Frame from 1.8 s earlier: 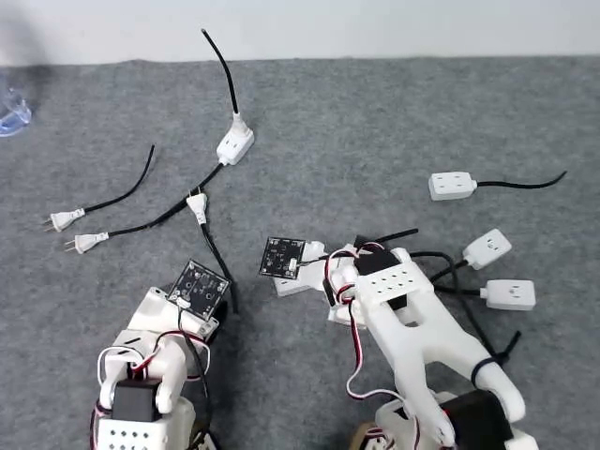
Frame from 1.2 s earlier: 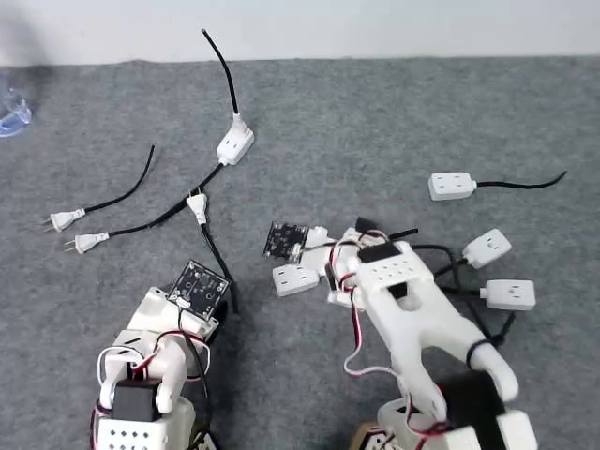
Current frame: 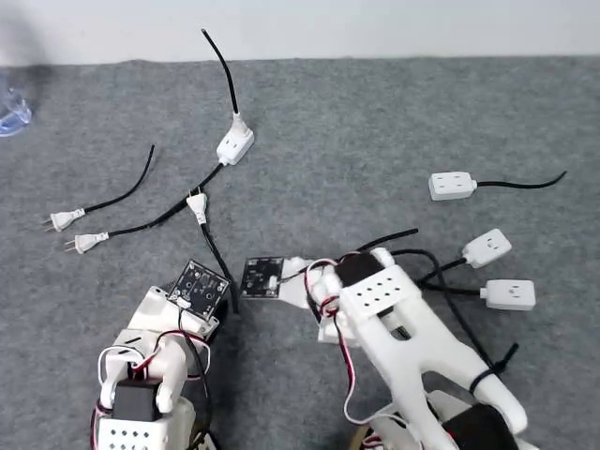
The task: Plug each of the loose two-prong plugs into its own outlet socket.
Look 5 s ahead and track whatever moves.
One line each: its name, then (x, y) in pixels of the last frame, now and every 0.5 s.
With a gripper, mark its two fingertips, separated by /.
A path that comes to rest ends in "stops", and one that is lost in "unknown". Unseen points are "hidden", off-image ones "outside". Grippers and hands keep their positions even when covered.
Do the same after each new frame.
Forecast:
white two-prong plug with black cord: (372, 320) (372, 320) (372, 320) (372, 317) (373, 315) (373, 315) (373, 315) (371, 316) (367, 316) (361, 313) (367, 312)
right gripper: (337, 319)/(351, 266) (343, 314)/(356, 264) (342, 312)/(359, 256) (341, 308)/(352, 267) (346, 304)/(356, 279) (346, 303)/(352, 288) (345, 303)/(352, 289) (342, 305)/(349, 290) (337, 304)/(344, 290) (332, 300)/(340, 287) (338, 301)/(345, 287)

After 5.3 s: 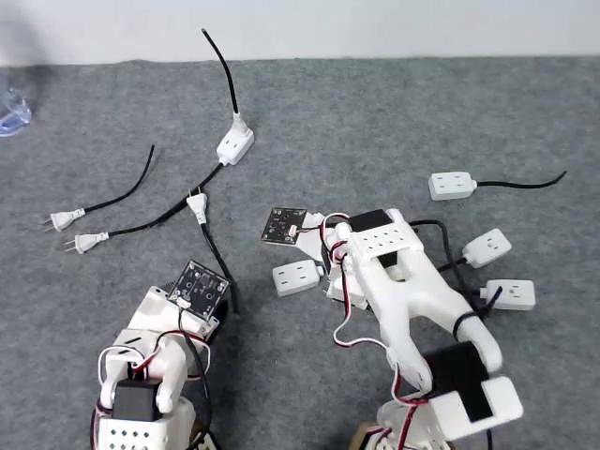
white two-prong plug with black cord: (369, 310) (369, 309) (366, 309) (362, 309) (361, 309) (373, 289) (391, 298) (367, 313) (342, 321) (342, 322) (350, 329)
right gripper: (339, 300)/(346, 287) (339, 302)/(345, 288) (336, 306)/(341, 292) (332, 311)/(335, 297) (331, 312)/(335, 298) (344, 275)/(350, 262) (360, 278)/(367, 265) (337, 308)/(340, 294) (313, 327)/(313, 312) (312, 324)/(314, 309) (320, 325)/(323, 309)

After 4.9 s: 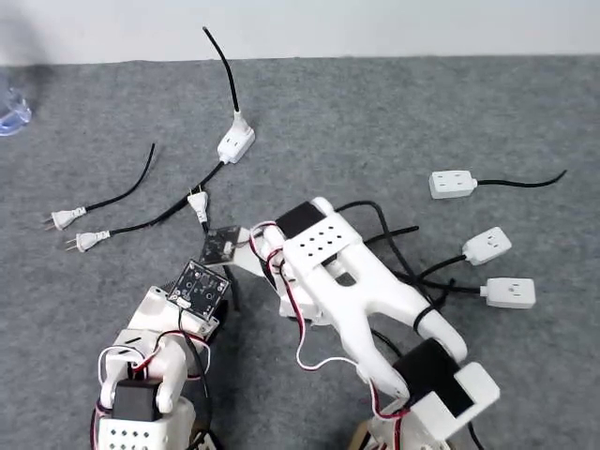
right gripper: (318, 324)/(321, 309) (326, 327)/(329, 308) (327, 329)/(330, 307) (325, 335)/(327, 314) (324, 336)/(325, 318) (323, 338)/(324, 321) (323, 340)/(323, 323) (323, 341)/(323, 324) (321, 346)/(321, 328) (320, 349)/(320, 330) (321, 351)/(321, 328)

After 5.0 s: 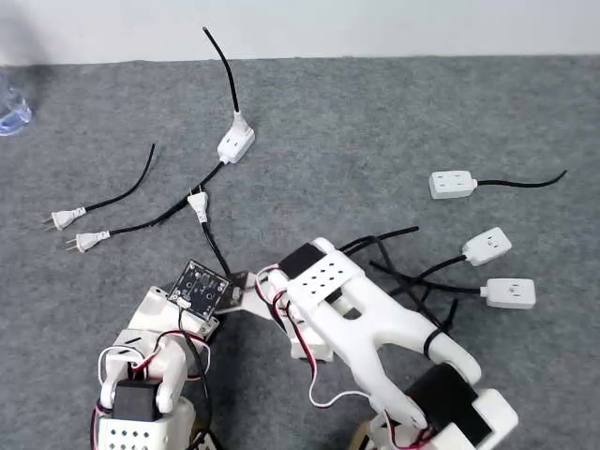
white two-prong plug with black cord: hidden (352, 337) (352, 339) (349, 344) (346, 350) (353, 353) (354, 353) (353, 350) (352, 342) (351, 332) (350, 328)
left gripper: (217, 300)/(225, 302) (217, 300)/(225, 302) (217, 300)/(225, 302) (218, 300)/(225, 302) (215, 298)/(222, 300) (205, 292)/(212, 294) stops
right gripper: (321, 351)/(321, 328) (319, 341)/(320, 316) (316, 336)/(318, 310) (315, 346)/(315, 323) (312, 362)/(311, 340) (322, 370)/(320, 347) (321, 367)/(320, 346) (318, 363)/(317, 344) (318, 351)/(318, 331) (319, 336)/(320, 317) (317, 328)/(317, 308)

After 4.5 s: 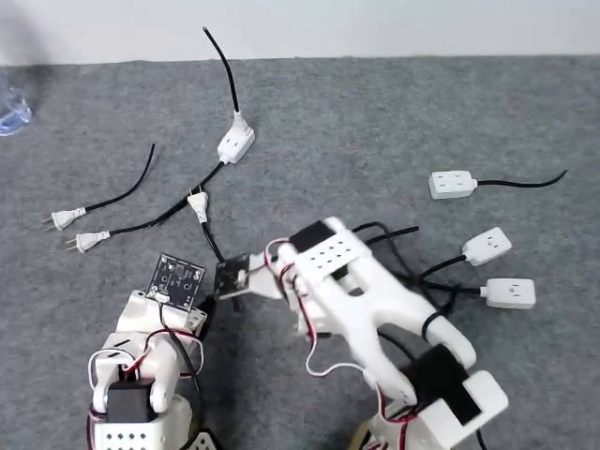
white two-prong plug with black cord: (351, 332) (350, 328) (350, 324) stops
right gripper: (319, 336)/(320, 317) (317, 328)/(317, 308) (314, 321)/(314, 300) (316, 324)/(316, 300) (319, 332)/(321, 309) (320, 328)/(323, 307) (322, 325)/(326, 307) (322, 325)/(325, 308) (321, 326)/(324, 309) (321, 327)/(323, 311) (322, 331)/(324, 315)

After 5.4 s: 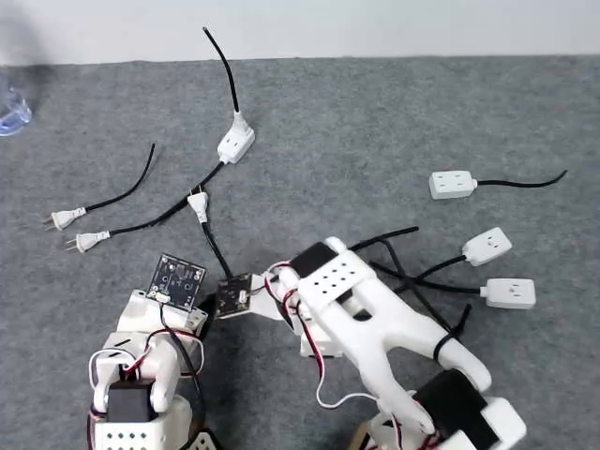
left gripper: (209, 293)/(216, 295) (209, 293)/(216, 295) (209, 292)/(216, 294) (209, 292)/(216, 294) (209, 292)/(216, 294) (209, 292)/(216, 294) (209, 292)/(216, 294) (209, 292)/(216, 294) (209, 292)/(216, 294) (209, 292)/(216, 294) (207, 267)/(213, 269)
right gripper: (327, 342)/(330, 327) (327, 336)/(330, 321) (326, 329)/(329, 315) (325, 324)/(329, 310) (326, 319)/(330, 305) (327, 315)/(332, 301) (326, 317)/(330, 303) (317, 323)/(321, 309) (318, 325)/(322, 311) (326, 324)/(330, 310) (329, 285)/(338, 275)

